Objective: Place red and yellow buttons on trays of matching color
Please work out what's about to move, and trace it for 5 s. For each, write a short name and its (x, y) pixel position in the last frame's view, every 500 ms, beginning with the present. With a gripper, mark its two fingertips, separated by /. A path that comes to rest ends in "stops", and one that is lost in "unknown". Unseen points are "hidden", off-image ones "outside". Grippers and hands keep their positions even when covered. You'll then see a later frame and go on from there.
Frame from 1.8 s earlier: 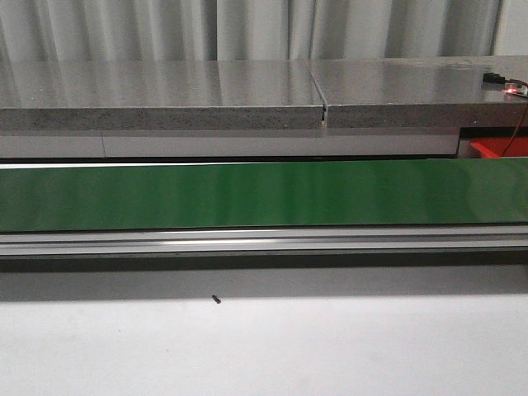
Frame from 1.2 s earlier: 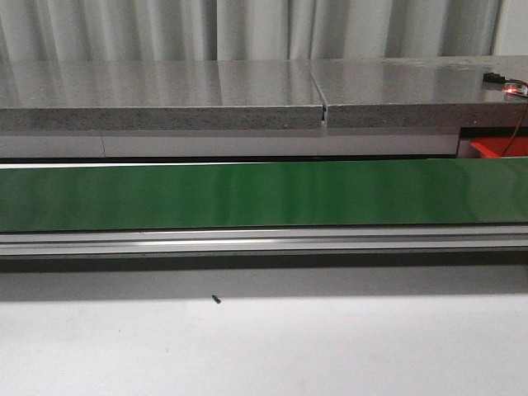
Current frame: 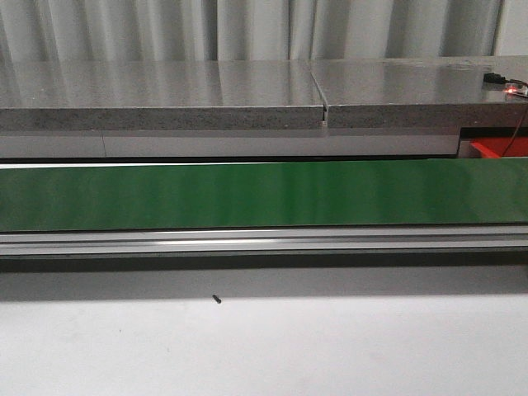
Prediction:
red push button with yellow tab: hidden hidden (2, 191) (23, 184) (43, 177) (64, 169) (92, 168) (122, 167) (151, 167) (179, 167) (208, 167)

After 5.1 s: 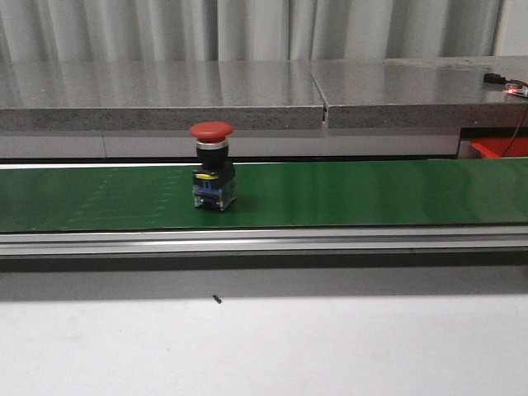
red push button with yellow tab: (214, 167) (244, 166) (274, 165) (303, 165) (332, 164) (360, 163) (377, 161) (392, 160) hidden hidden hidden
red push button with blue base: hidden hidden hidden (18, 170) (44, 169) (70, 168) (97, 168) (123, 167) (153, 167) (182, 167) (208, 166)
robot's right gripper: outside outside outside outside outside (402, 59)/(462, 63) (361, 129)/(419, 137) (370, 149)/(405, 153) (465, 97)/(500, 100) outside outside

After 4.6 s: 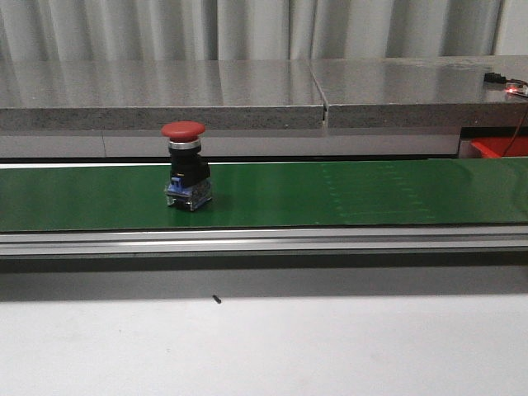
red push button with blue base: (187, 167) (213, 166) (241, 165) (266, 165) (292, 165) (321, 164) (350, 163) (379, 163) (404, 161) (437, 119) hidden
robot's right gripper: outside outside outside outside outside outside (444, 12)/(487, 20) (373, 65)/(414, 71) (384, 141)/(420, 139) (406, 118)/(433, 115) outside

